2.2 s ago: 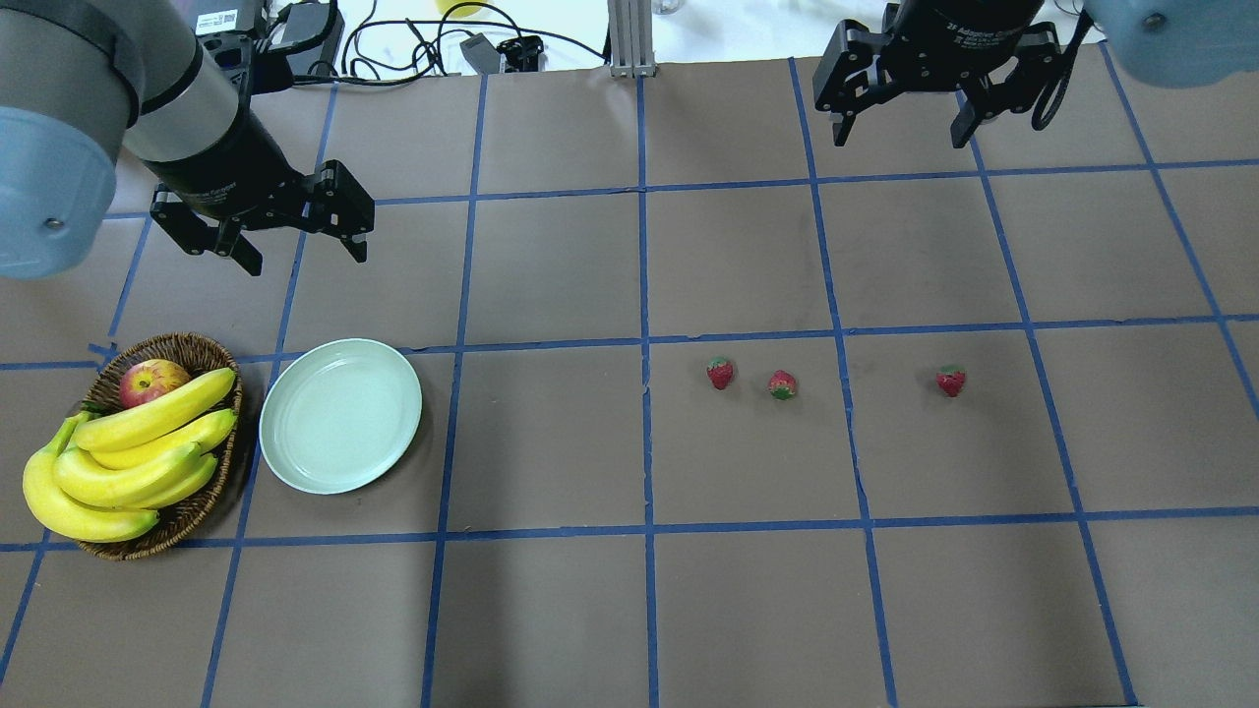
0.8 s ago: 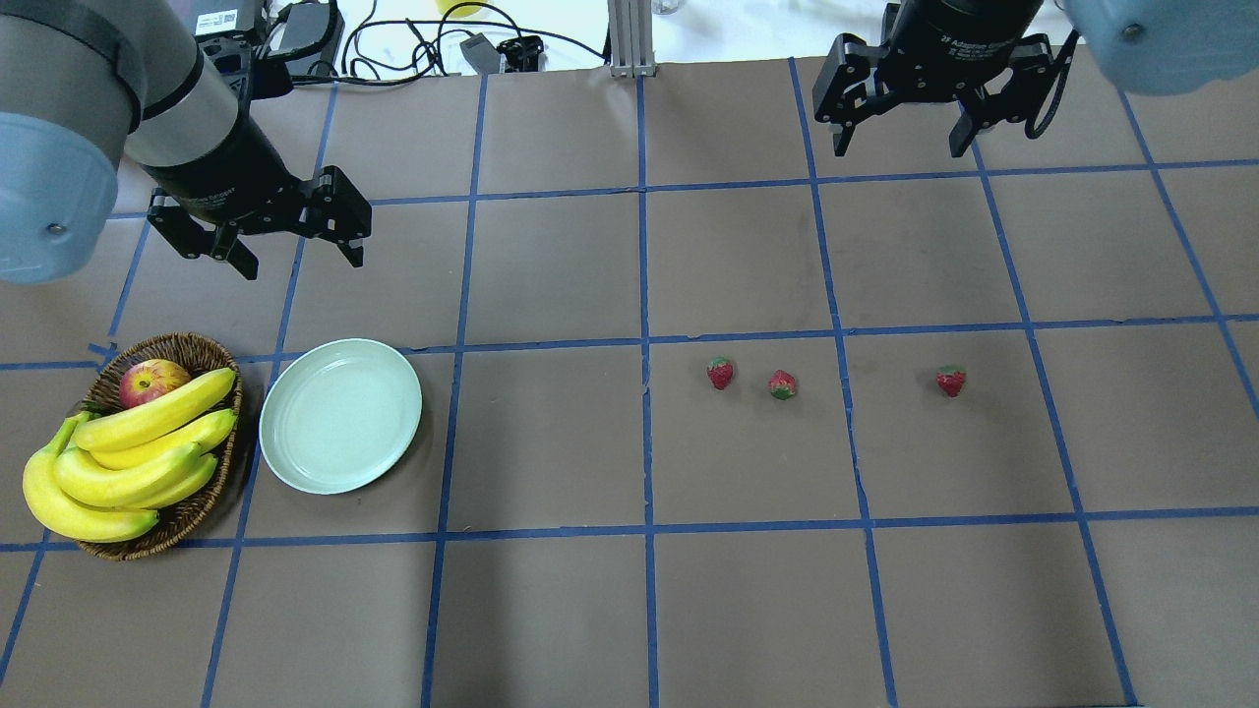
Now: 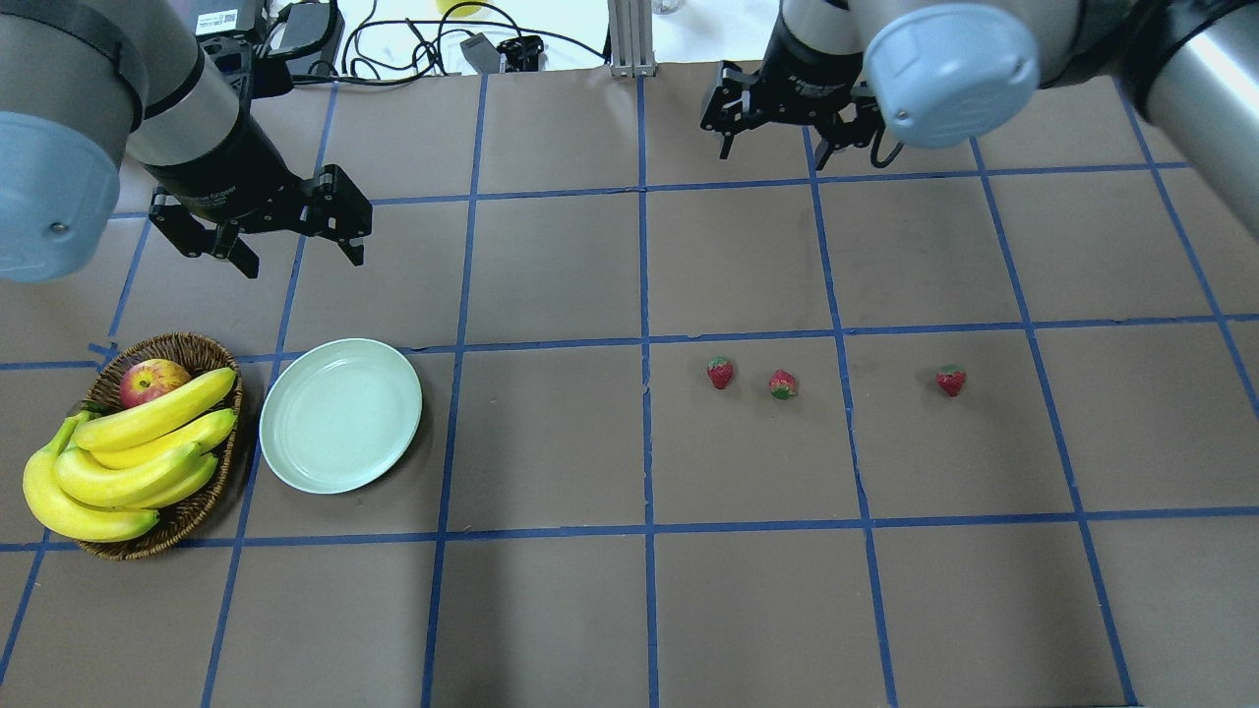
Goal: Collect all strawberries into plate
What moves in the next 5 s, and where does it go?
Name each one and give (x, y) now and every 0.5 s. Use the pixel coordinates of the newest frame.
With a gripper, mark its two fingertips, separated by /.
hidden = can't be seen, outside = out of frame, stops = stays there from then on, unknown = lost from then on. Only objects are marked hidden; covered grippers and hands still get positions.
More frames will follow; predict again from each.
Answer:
red strawberry: (720, 374) (720, 374) (720, 373) (717, 368) (715, 363) (712, 358) (662, 373) (611, 388) (561, 402) stops
robot's right gripper: (730, 150)/(817, 161) (708, 248)/(782, 258) (695, 313)/(759, 321) (691, 356)/(753, 359) (699, 374)/(747, 373) (703, 363)/(728, 363) (601, 365)/(626, 368) (554, 402)/(580, 405) (548, 382)/(606, 389) (653, 330)/(715, 329) (750, 364)/(808, 362)

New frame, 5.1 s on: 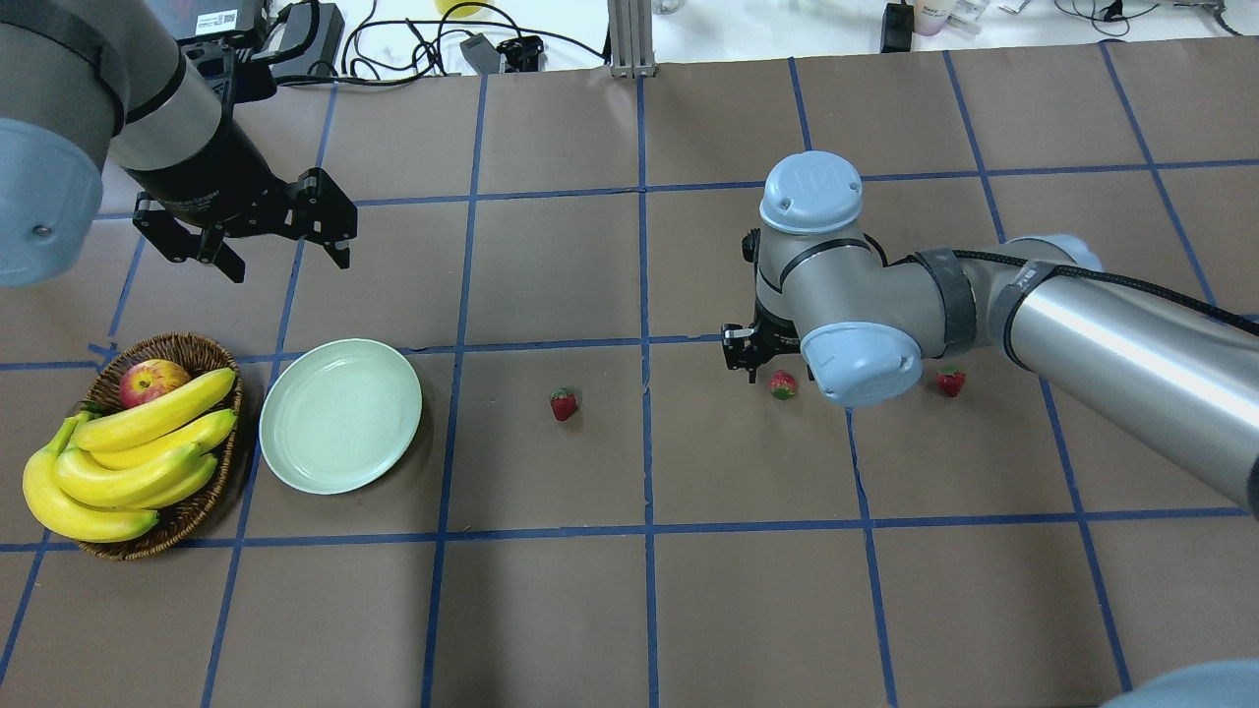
red strawberry: (783, 385) (783, 385) (781, 382) (733, 369) (660, 373) (602, 393) (593, 406) stops
robot's right gripper: (755, 372)/(811, 369) (759, 387)/(806, 384) (768, 386)/(799, 384) (738, 367)/(763, 367) (637, 377)/(661, 380) (590, 394)/(614, 399) (574, 390)/(627, 400) (638, 354)/(709, 361) (806, 330)/(879, 329) (898, 335)/(971, 329) (911, 366)/(976, 359)

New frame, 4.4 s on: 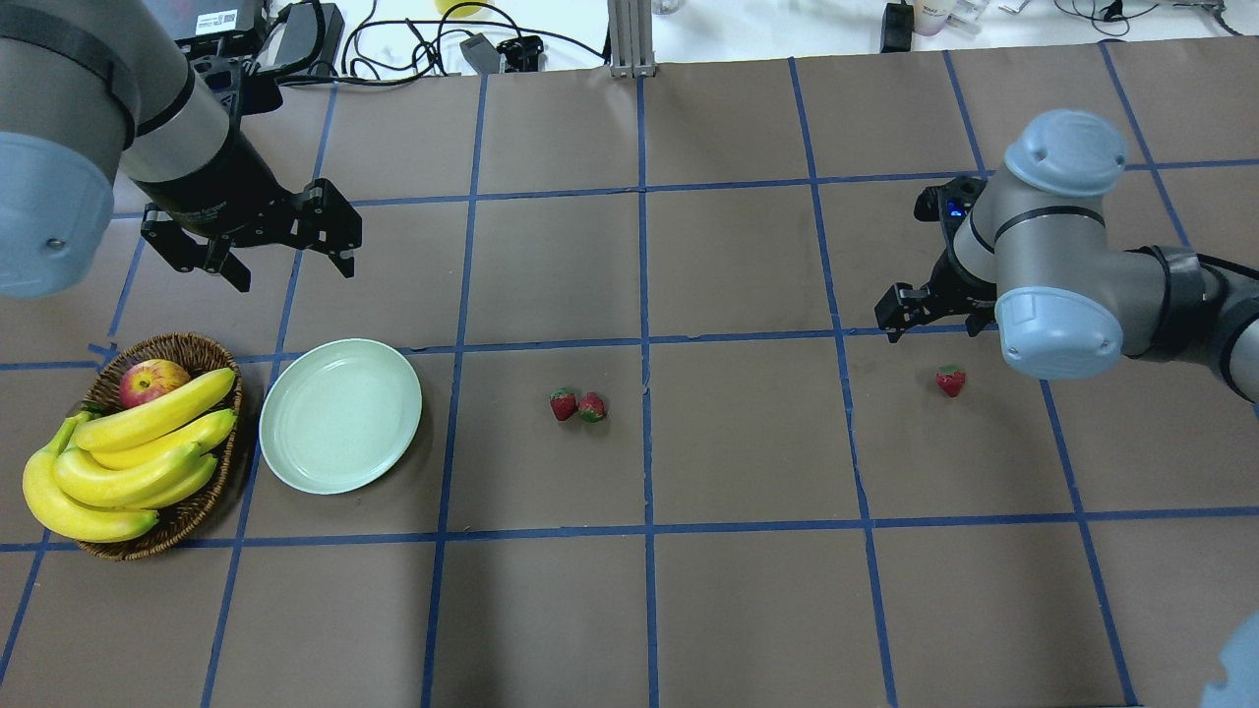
red strawberry: (950, 382) (950, 382) (950, 382) (943, 375) (874, 355) (719, 324) (608, 318) (588, 347) (592, 364) stops
robot's right gripper: (894, 331)/(968, 326) (911, 363)/(977, 356) (914, 385)/(973, 377) (936, 384)/(963, 381) (880, 360)/(905, 360) (710, 327)/(734, 332) (588, 316)/(611, 324) (576, 348)/(598, 357) (578, 362)/(602, 370) (563, 322)/(631, 346) (682, 247)/(762, 263)

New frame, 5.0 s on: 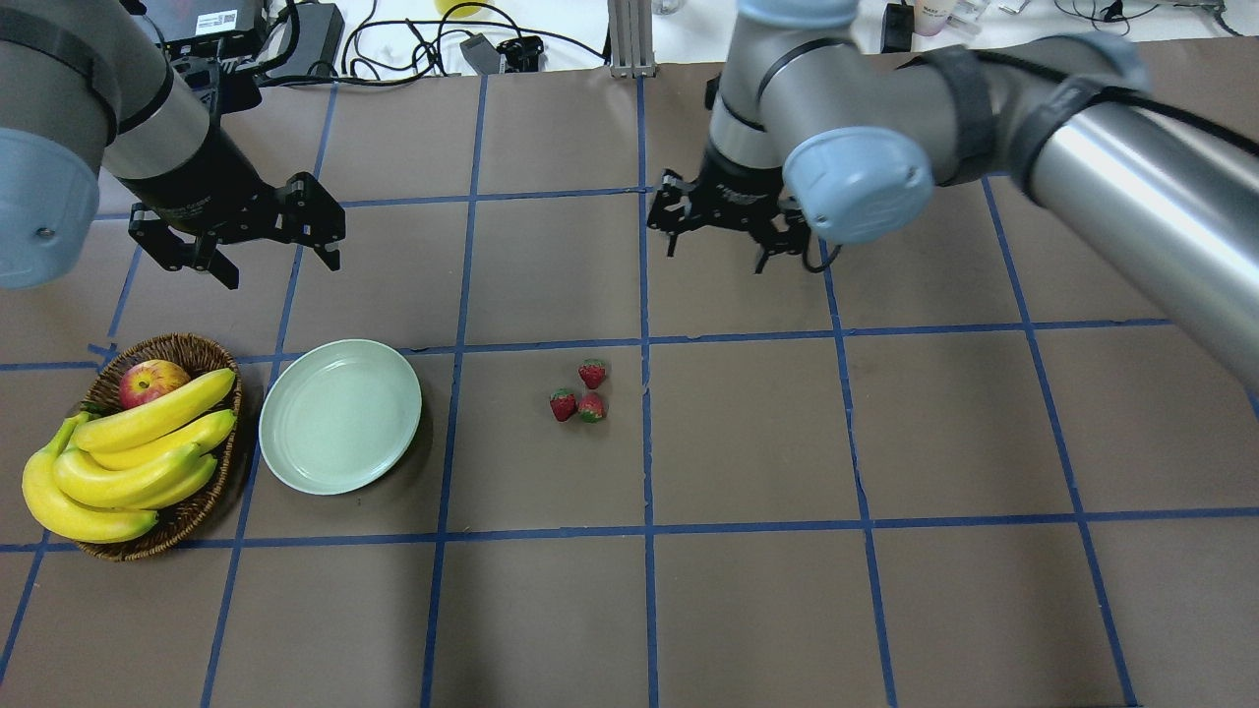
red strawberry: (592, 374) (592, 374) (592, 374) (592, 374) (592, 374) (587, 366) (569, 337) (550, 309) (459, 304) (316, 325) (309, 359)
robot's left gripper: (247, 281)/(338, 263) (318, 264)/(401, 248) (412, 278)/(487, 269) (499, 288)/(569, 288) (540, 326)/(606, 329) (554, 361)/(614, 366) (577, 365)/(600, 368) (574, 314)/(597, 315) (440, 280)/(463, 281) (310, 326)/(333, 328) (292, 369)/(315, 371)
robot's right gripper: (680, 247)/(761, 263) (822, 190)/(918, 185) (856, 161)/(961, 149) (863, 147)/(975, 140) (849, 168)/(958, 165) (847, 173)/(955, 169) (843, 173)/(951, 169) (834, 178)/(941, 175) stops

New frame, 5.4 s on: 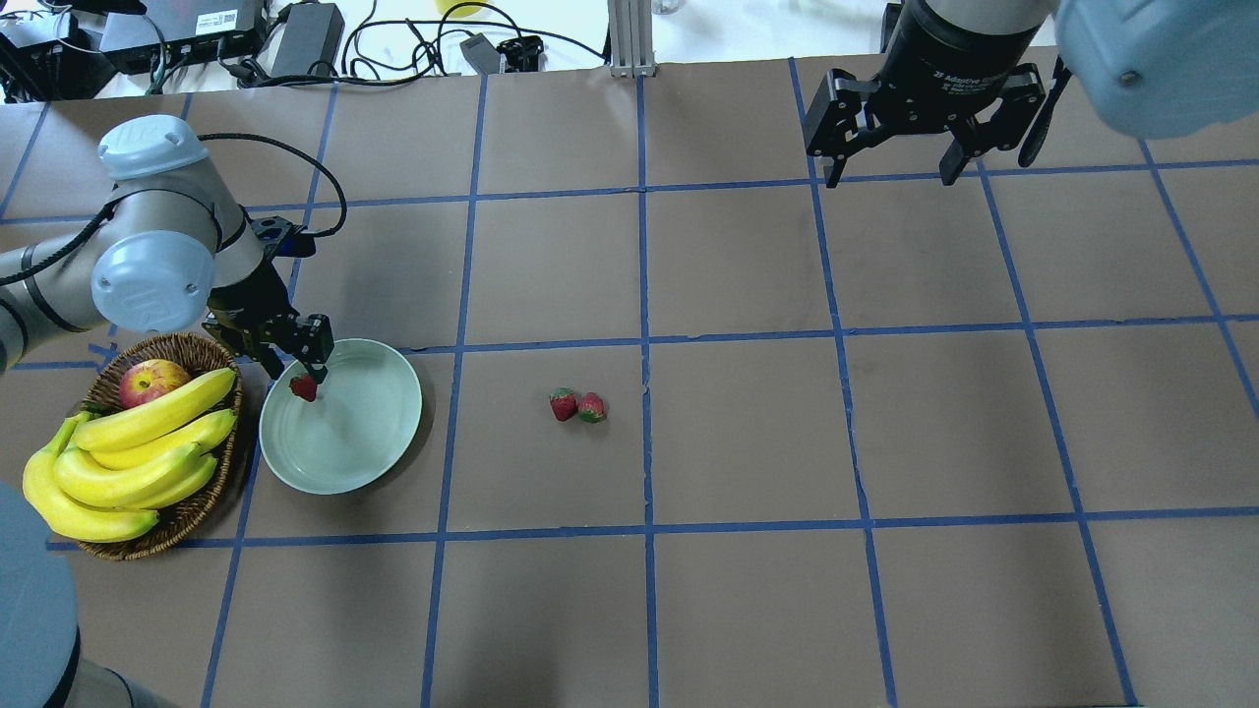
red strawberry: (565, 405) (565, 405) (565, 405) (565, 405) (563, 405) (560, 406) (557, 407) (550, 405) (482, 385) (396, 359) (328, 350)
robot's left gripper: (289, 375)/(320, 377) (280, 341)/(348, 342) (380, 312)/(450, 309) (481, 340)/(549, 334) (501, 383)/(568, 376) (510, 399)/(575, 393) (525, 403)/(574, 400) (540, 402)/(562, 401) (532, 378)/(554, 377) (415, 318)/(438, 318) (318, 350)/(341, 351)

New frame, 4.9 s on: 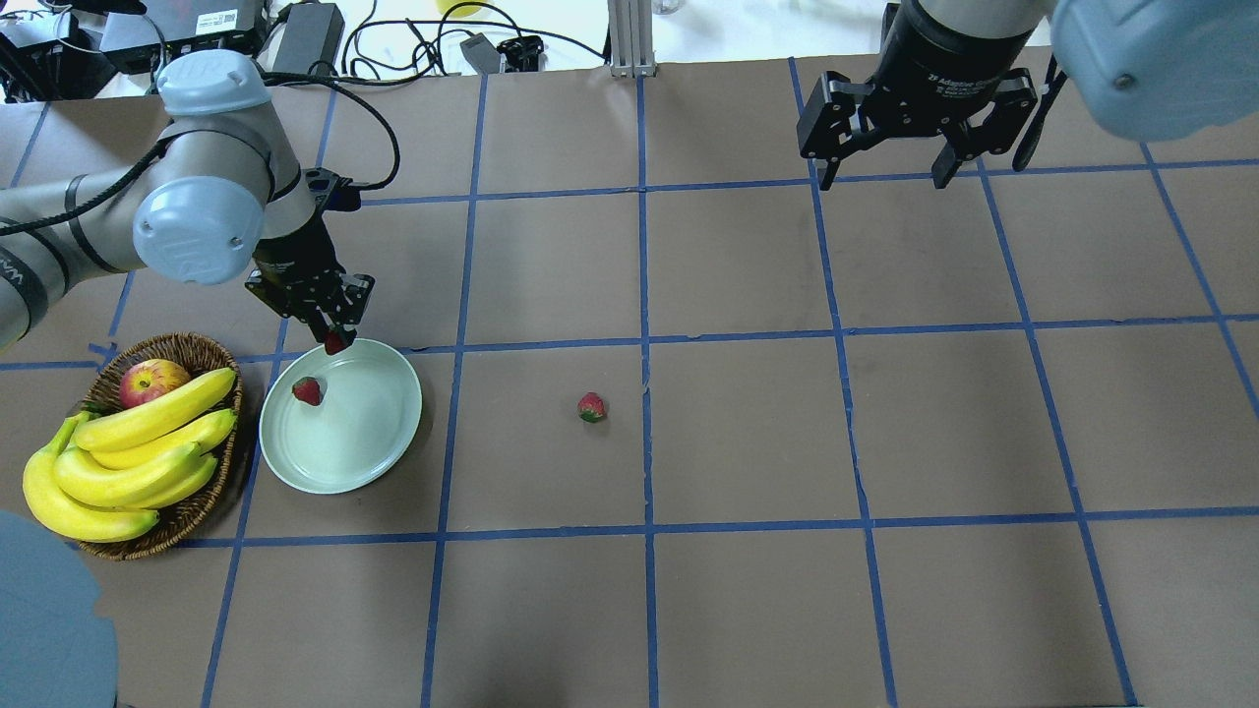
red strawberry: (334, 340) (320, 371) (343, 390) (384, 376) stops
red strawberry: (592, 407) (592, 407) (592, 407) (592, 407) (592, 407) (592, 407) (592, 407) (592, 407) (595, 404) (556, 379) (448, 329)
robot's left gripper: (331, 337)/(354, 339) (312, 372)/(335, 373) (296, 370)/(347, 372) (294, 346)/(365, 346) (369, 326)/(440, 321) (481, 339)/(551, 326) (545, 377)/(613, 362) (553, 404)/(619, 389) (583, 408)/(607, 402) (580, 376)/(603, 370) (467, 300)/(491, 296)

